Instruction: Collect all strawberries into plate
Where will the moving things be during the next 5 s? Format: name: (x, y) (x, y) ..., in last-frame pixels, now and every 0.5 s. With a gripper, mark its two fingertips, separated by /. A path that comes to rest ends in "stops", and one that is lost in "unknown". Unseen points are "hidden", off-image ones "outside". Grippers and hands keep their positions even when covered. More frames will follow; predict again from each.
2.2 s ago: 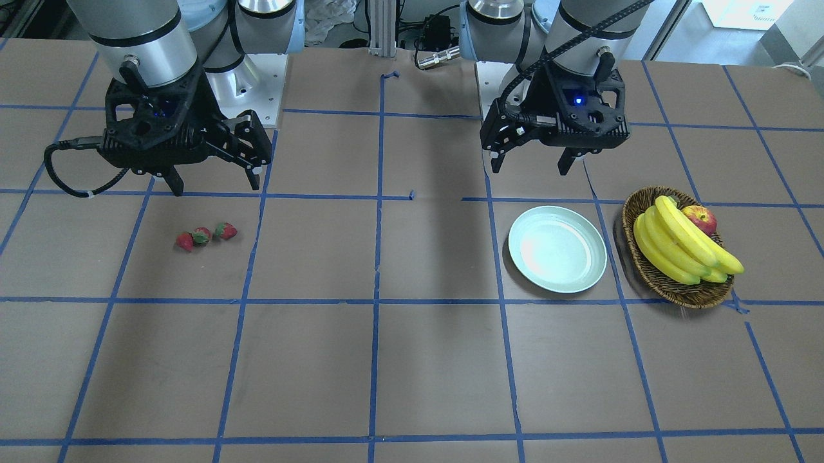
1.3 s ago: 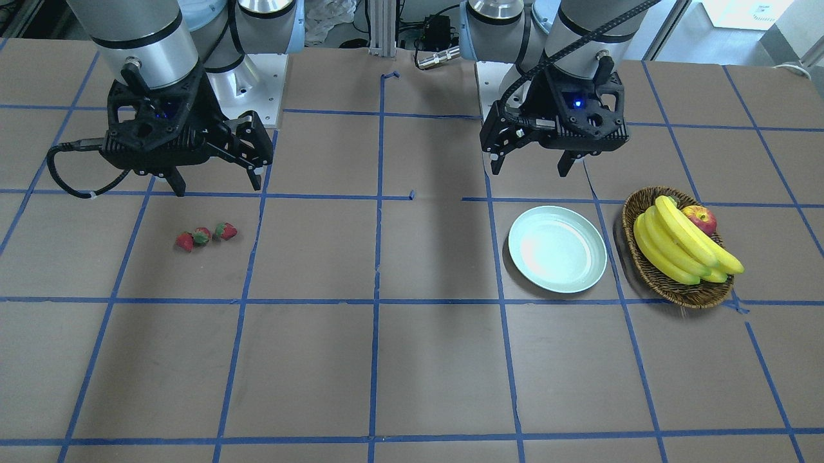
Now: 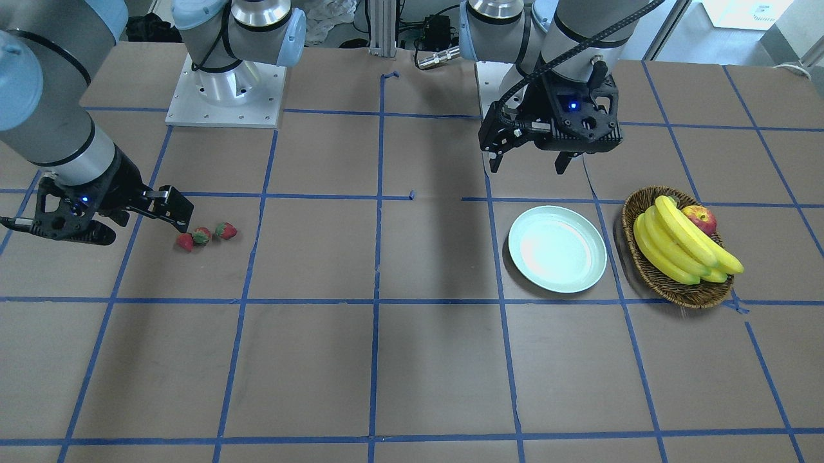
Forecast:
red strawberry: (184, 240) (184, 240) (184, 240) (184, 240) (184, 240) (184, 240) (226, 243) (268, 245) (312, 243) (355, 240) (399, 237)
robot's right gripper: (184, 227)/(129, 220) (171, 247)/(135, 224) (171, 252)/(153, 220) (181, 257)/(172, 224) (187, 257)/(179, 225) (188, 253)/(185, 238) (161, 265)/(156, 250) (256, 261)/(240, 251) (369, 238)/(350, 236) (406, 240)/(388, 240) (408, 236)/(370, 235)

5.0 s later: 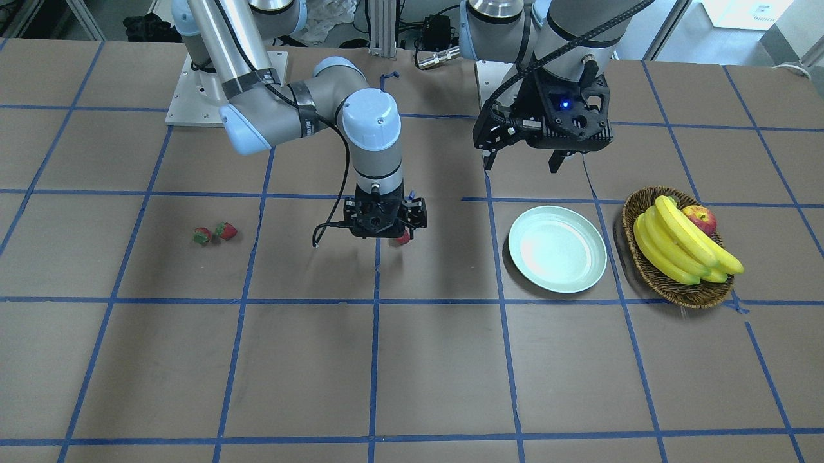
robot's right gripper: (407, 236)/(368, 235) (320, 249)/(274, 241) (231, 238)/(183, 237) (208, 238)/(165, 225) (201, 250)/(186, 215) (205, 255)/(199, 219) (208, 258)/(201, 224) (208, 254)/(202, 226) (201, 247)/(198, 234) (217, 259)/(209, 247) (333, 249)/(318, 244)

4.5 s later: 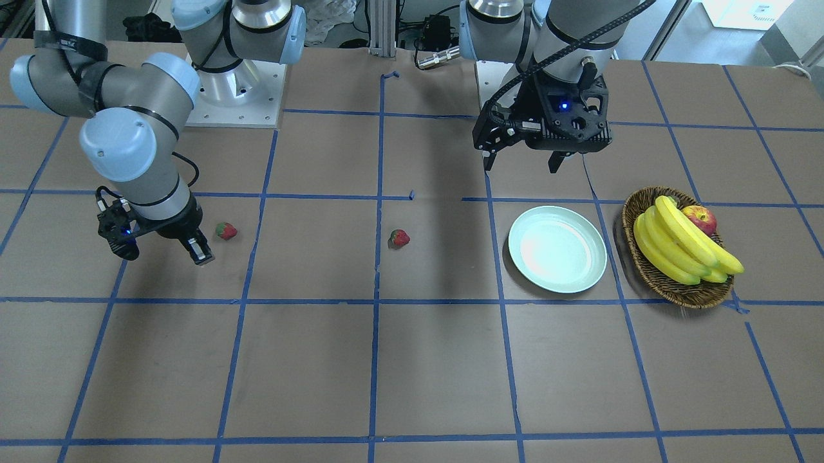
robot's right gripper: (210, 258)/(203, 245) (321, 250)/(307, 244) (413, 253)/(398, 252) (436, 250)/(421, 249) (440, 250)/(400, 249) (322, 271)/(280, 253) (231, 251)/(198, 220) (233, 248)/(204, 219) (236, 243)/(208, 216) (234, 241)/(212, 220) (226, 240)/(216, 230)

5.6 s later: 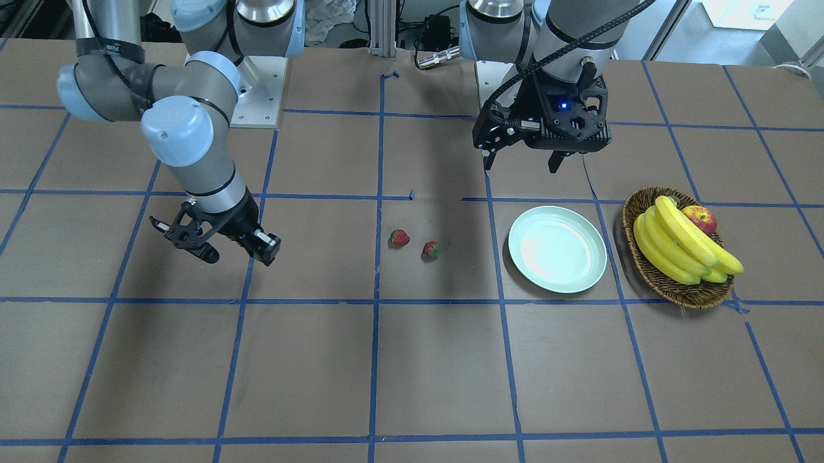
robot's right gripper: (270, 260)/(258, 253) (395, 238)/(380, 237) (454, 218)/(439, 218) (452, 217)/(438, 216) (460, 217)/(423, 215) (407, 231)/(365, 225) (307, 204)/(256, 200) (246, 171)/(184, 164) (228, 168)/(162, 161) (253, 161)/(188, 161) (257, 149)/(192, 152)

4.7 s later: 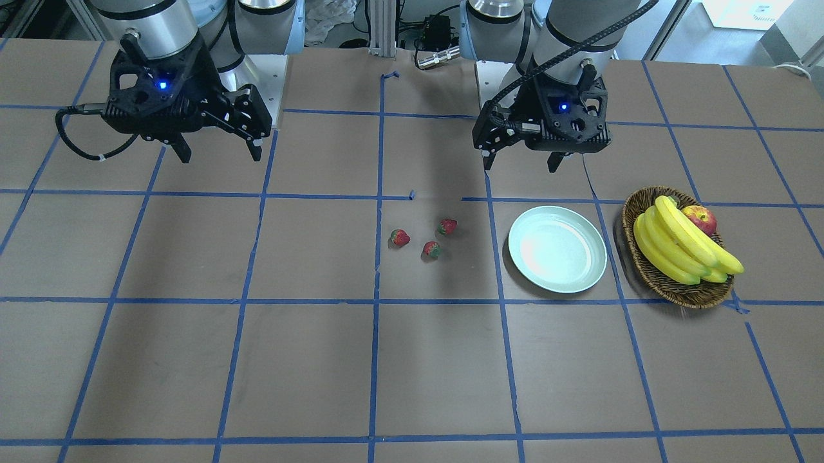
robot's left gripper: (547, 167)/(489, 166) (547, 167)/(489, 166) (546, 169)/(489, 168) (523, 198)/(470, 198) (487, 231)/(441, 231) (466, 228)/(428, 227) (466, 229)/(429, 227) (460, 229)/(434, 227) (460, 230)/(444, 229) (529, 229)/(512, 228) (551, 228)/(534, 226)
robot's right gripper: (258, 150)/(195, 152) (247, 157)/(179, 159) (242, 157)/(172, 160) (244, 153)/(175, 157) (237, 148)/(169, 149) stops

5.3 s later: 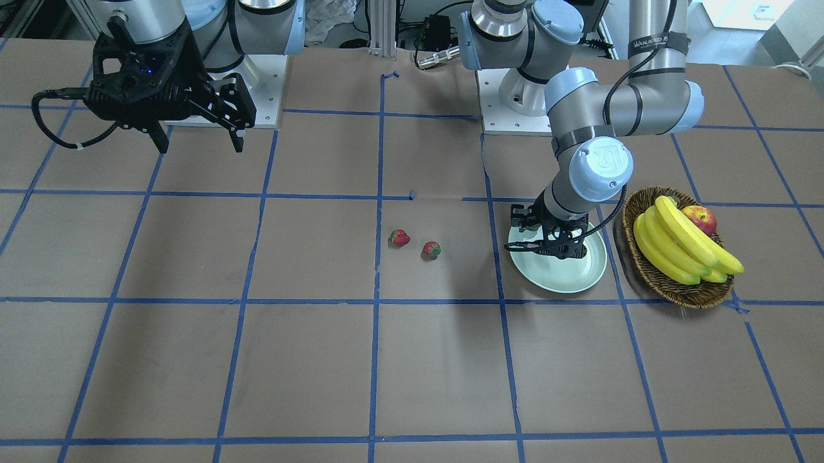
red strawberry: (431, 250) (431, 250) hidden hidden hidden hidden hidden hidden (530, 251) stops
robot's left gripper: (546, 228)/(524, 226) (514, 236)/(470, 236) (464, 244)/(425, 250) (451, 246)/(418, 252) (441, 249)/(427, 251) (477, 253)/(462, 254) (536, 245)/(521, 246) (539, 238)/(511, 240) (488, 240)/(444, 246) (434, 236)/(391, 242) (422, 234)/(385, 243)

